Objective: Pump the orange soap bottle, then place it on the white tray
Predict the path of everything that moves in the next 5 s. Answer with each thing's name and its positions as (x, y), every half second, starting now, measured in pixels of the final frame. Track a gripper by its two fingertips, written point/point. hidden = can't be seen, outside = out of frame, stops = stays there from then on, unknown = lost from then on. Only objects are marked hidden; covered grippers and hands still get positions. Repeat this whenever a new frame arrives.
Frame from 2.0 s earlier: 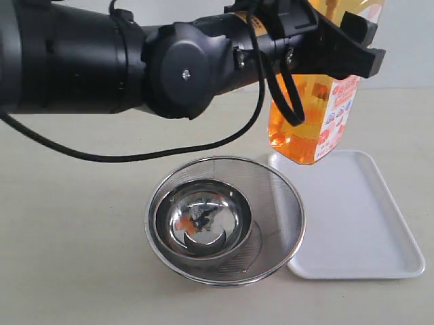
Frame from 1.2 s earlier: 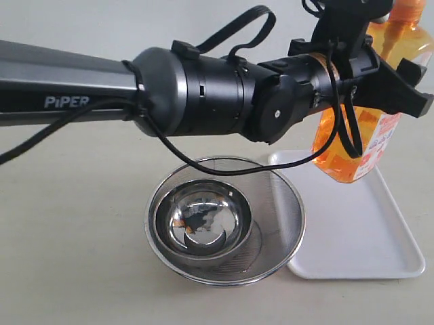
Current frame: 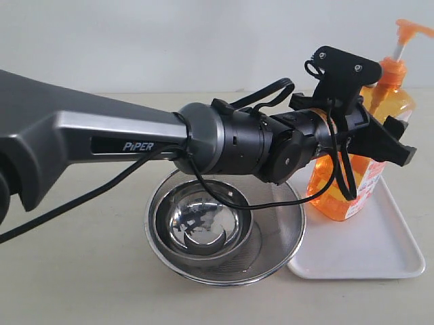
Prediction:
orange soap pump bottle: (361, 143) (361, 144) (361, 145) (361, 145) (361, 145) (361, 145) (361, 145) (359, 145) (374, 158) (379, 165) (362, 155)
robot's left gripper: (359, 104)/(405, 125) (359, 105)/(405, 125) (358, 108)/(404, 129) (358, 109)/(404, 130) (358, 109)/(404, 130) (358, 109)/(404, 129) (354, 91)/(422, 118) (336, 98)/(401, 128) (338, 95)/(406, 130) (396, 99)/outside (332, 99)/(396, 150)

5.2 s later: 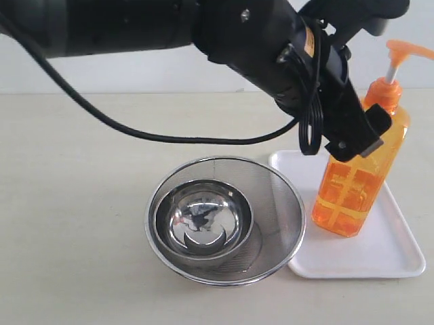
robot's left gripper: (314, 82)/(372, 140) (246, 126)/(295, 184) (245, 133)/(294, 190) (291, 130)/(294, 133) (293, 120)/(295, 123) (278, 118)/(281, 120) (277, 90)/(280, 92) (280, 78)/(283, 80) (285, 56)/(288, 58) (284, 57)/(287, 59) (283, 63)/(286, 65)

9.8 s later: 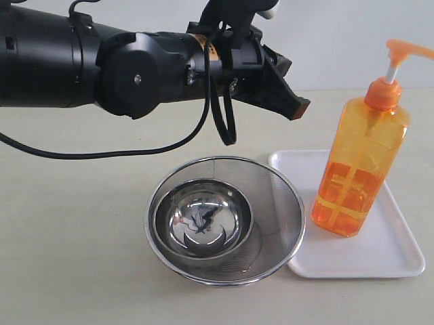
robot's left gripper: (283, 64)/(286, 66) (283, 62)/(286, 64) (284, 58)/(287, 60) (284, 65)/(287, 67) (299, 94)/(302, 96) (309, 118)/(312, 120) (304, 108)/(307, 110) (302, 114)/(304, 115) (315, 145)/(317, 146) (322, 130)/(323, 132) (329, 131)/(331, 133)
robot's right gripper: outside outside outside outside outside outside outside (419, 141)/(419, 141) (414, 136)/(414, 137) (407, 138)/(407, 138) (412, 125)/(412, 125)

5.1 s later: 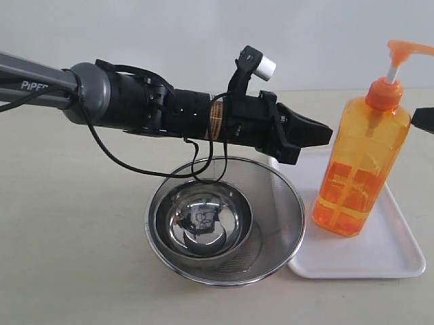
robot's left gripper: (330, 133)/(331, 135) (329, 137)/(331, 139) (342, 149)/(343, 151) (348, 162)/(349, 163) (335, 126)/(337, 128) (336, 125)/(338, 127) (336, 125)/(338, 127) (322, 125)/(324, 126) (303, 128)/(305, 129) (302, 120)/(304, 121) (316, 72)/(335, 89)
robot's right gripper: (414, 118)/(414, 118) (398, 134)/(398, 134) (398, 125)/(398, 125) (398, 127)/(398, 127) (398, 145)/(398, 145) (398, 145)/(398, 145) (398, 145)/(398, 145) (407, 149)/(407, 149) (423, 121)/(423, 121) (432, 94)/(433, 94) outside

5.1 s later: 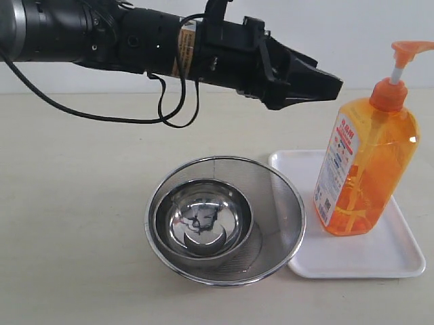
robot's left gripper: (319, 69)/(343, 88) (348, 54)/(388, 80) (348, 71)/(389, 93) (357, 69)/(395, 91) (362, 78)/(398, 99) (370, 72)/(406, 92) (380, 89)/(412, 108) (381, 89)/(404, 103) (382, 93)/(405, 107) stops
robot's right gripper: outside outside outside outside outside outside outside (429, 37)/(429, 37) (431, 22)/(431, 22) (426, 44)/(426, 44) (430, 34)/(430, 34)

